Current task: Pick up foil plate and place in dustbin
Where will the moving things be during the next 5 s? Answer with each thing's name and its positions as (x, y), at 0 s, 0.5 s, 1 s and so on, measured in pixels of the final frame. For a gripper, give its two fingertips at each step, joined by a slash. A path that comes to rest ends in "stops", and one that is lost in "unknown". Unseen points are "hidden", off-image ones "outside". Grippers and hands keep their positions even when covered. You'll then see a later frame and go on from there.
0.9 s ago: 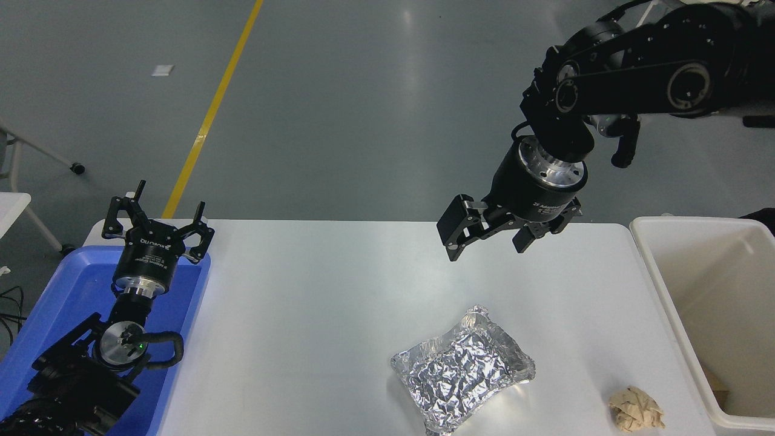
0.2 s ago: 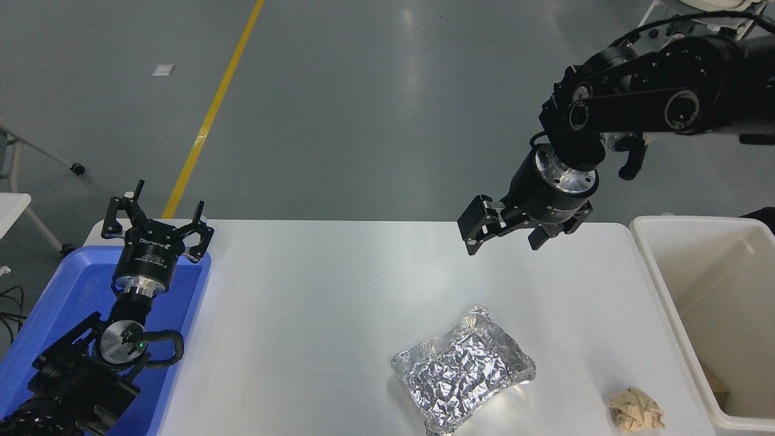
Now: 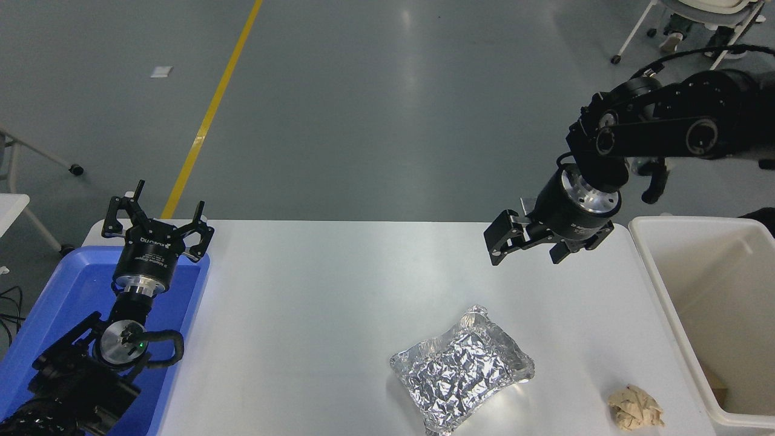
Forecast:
crumpled silver foil plate: (463, 369) (463, 369) (463, 369) (463, 369) (464, 332) (530, 260) (559, 217) (637, 186) (726, 198) (735, 250) (718, 287)
robot's right gripper: (502, 262)/(558, 260) (502, 314)/(551, 313) (498, 339)/(543, 338) (510, 348)/(510, 348) (512, 334)/(512, 334) (588, 256)/(588, 256) (639, 196)/(639, 196) (703, 182)/(703, 182) outside outside outside

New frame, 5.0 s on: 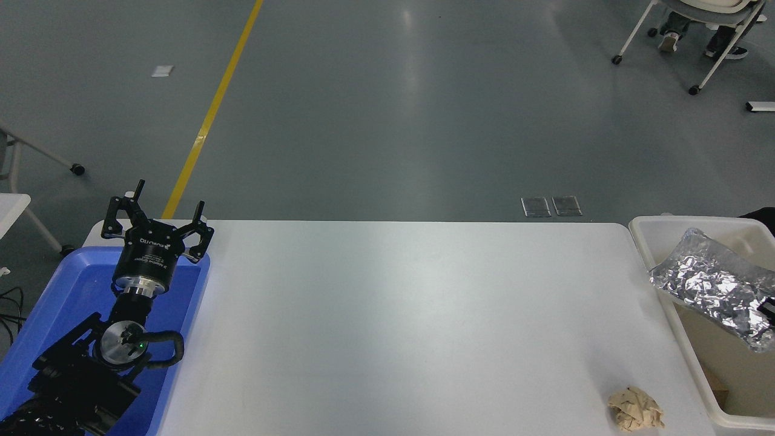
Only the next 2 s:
robot's right gripper: outside (772, 305)/outside (714, 206)/(768, 231) (546, 218)/(601, 226) (488, 233)/(549, 231)

